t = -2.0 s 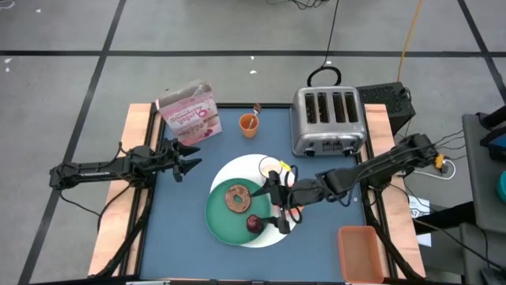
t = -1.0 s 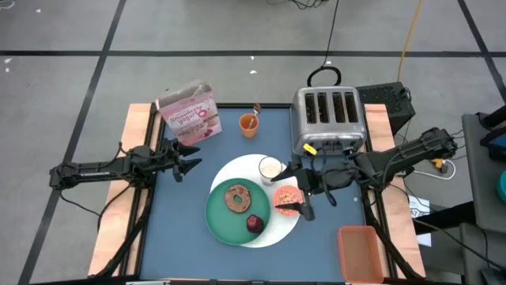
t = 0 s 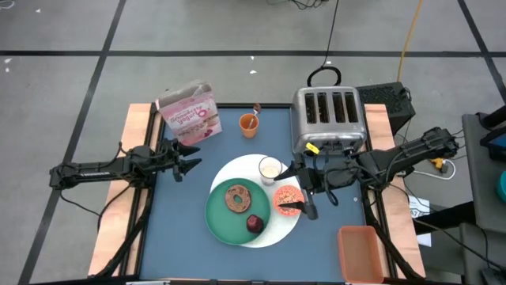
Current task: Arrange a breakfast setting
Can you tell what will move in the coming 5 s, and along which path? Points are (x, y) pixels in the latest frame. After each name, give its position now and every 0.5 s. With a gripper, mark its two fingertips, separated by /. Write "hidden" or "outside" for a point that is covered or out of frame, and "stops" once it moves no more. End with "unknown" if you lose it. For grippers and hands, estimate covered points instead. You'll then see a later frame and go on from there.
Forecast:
robot's right gripper: (279, 204)/(275, 180) (279, 204)/(275, 180) (283, 202)/(278, 177) (276, 166)/(282, 143) (263, 136)/(274, 117) (258, 113)/(271, 98) (258, 108)/(273, 103) (247, 115)/(260, 111) stops

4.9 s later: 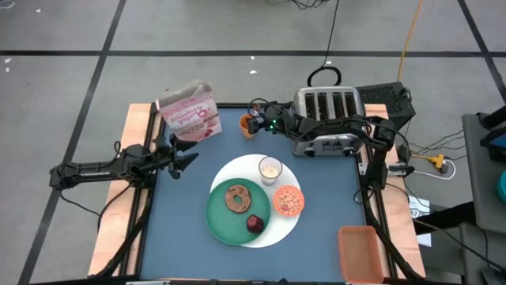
metal spoon: (254, 116) (254, 116) (254, 116) (254, 116) (255, 116) (256, 116) (258, 116) (261, 122) (264, 131) (265, 135) (265, 135)
robot's right gripper: (245, 117)/(258, 114) (246, 117)/(257, 114) (247, 117)/(256, 114) (250, 114)/(257, 112) (249, 116)/(255, 115) (250, 118)/(257, 116) (249, 115)/(255, 114) (245, 131)/(252, 129) (243, 131)/(249, 128) (257, 125)/(263, 121) (261, 127)/(266, 122)

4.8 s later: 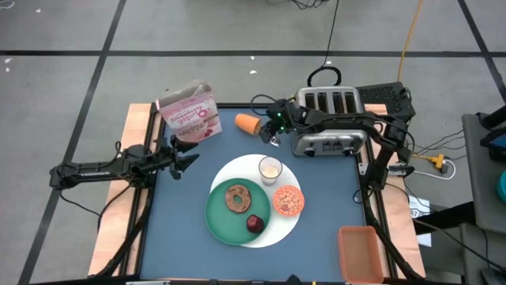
metal spoon: (265, 135) (265, 135) (265, 135) (265, 135) (265, 136) (264, 137) (266, 134) (266, 130) (265, 127) (272, 142) (284, 167)
robot's right gripper: (260, 127)/(266, 122) (259, 132)/(264, 126) (262, 129)/(266, 123) (261, 136)/(266, 130) (261, 139)/(265, 133) (262, 137)/(263, 135) (263, 135)/(263, 134) (264, 131)/(264, 130) (263, 126)/(263, 126) (261, 134)/(262, 134) (264, 143)/(265, 142)

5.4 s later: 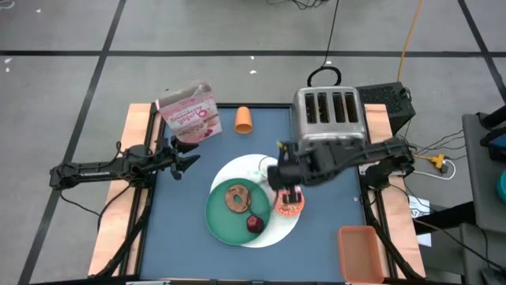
metal spoon: (294, 188) (303, 197) (313, 206) (321, 209) (313, 203) (308, 203) stops
robot's right gripper: (278, 169)/(278, 168) (304, 202)/(304, 201) (324, 215)/(323, 215) (324, 207)/(323, 207) (313, 201)/(312, 201) (309, 200)/(308, 200) (308, 200)/(307, 200) (309, 200)/(308, 200) (312, 200)/(305, 199) (310, 199)/(303, 198) (320, 196)/(315, 192)

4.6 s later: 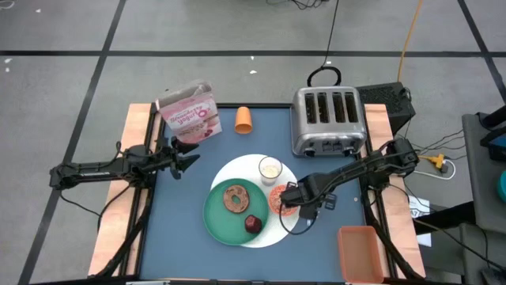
robot's left gripper: (199, 145)/(200, 156) (199, 145)/(200, 156) (198, 144)/(199, 155) (200, 151)/(201, 157) (201, 155)/(202, 161) stops
robot's right gripper: (311, 199)/(304, 197) (320, 195)/(317, 192) (309, 192)/(309, 192) (315, 178)/(315, 178) (327, 171)/(327, 170) (318, 172)/(318, 172) (320, 171)/(320, 170) (319, 167)/(319, 167) (316, 165)/(316, 165) stops

